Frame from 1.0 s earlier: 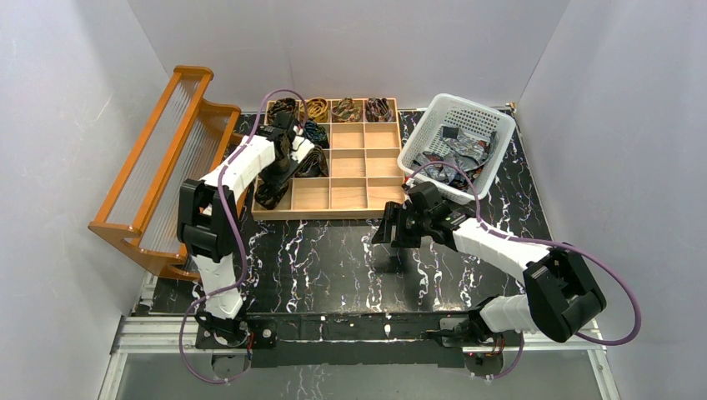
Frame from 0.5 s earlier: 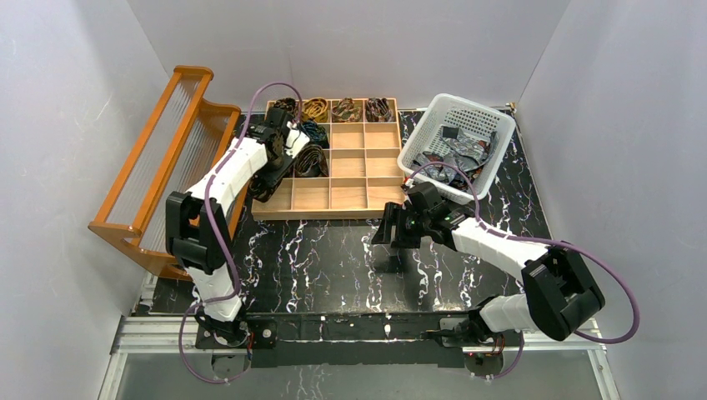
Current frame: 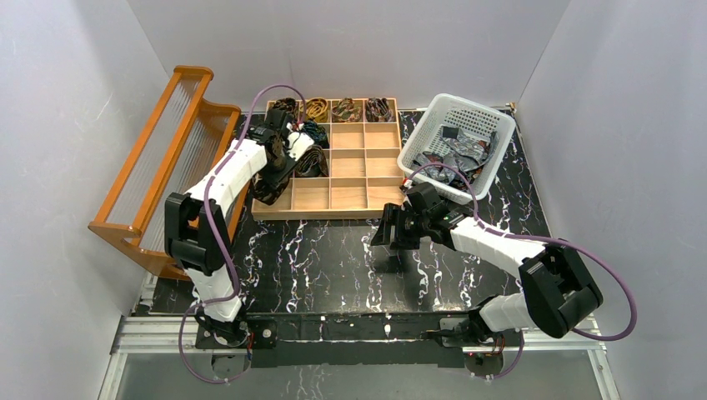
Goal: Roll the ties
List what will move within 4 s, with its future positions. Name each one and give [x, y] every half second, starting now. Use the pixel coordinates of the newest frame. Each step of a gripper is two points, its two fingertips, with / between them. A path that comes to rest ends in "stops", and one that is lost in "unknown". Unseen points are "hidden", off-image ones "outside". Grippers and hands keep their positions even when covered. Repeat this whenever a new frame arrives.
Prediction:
robot's left gripper: [269, 182]/[275, 187] [271, 192]/[276, 197] [274, 195]/[279, 200] [270, 191]/[288, 203] [268, 184]/[291, 199] [268, 177]/[293, 189] [275, 168]/[304, 168] [255, 195]/[284, 187] [242, 205]/[274, 196]
robot's right gripper: [372, 242]/[391, 246] [372, 243]/[391, 246] [372, 244]/[392, 247] [373, 245]/[392, 249] [373, 246]/[392, 249] [372, 244]/[392, 247] [374, 207]/[400, 209] [395, 180]/[426, 182] [397, 171]/[430, 173]

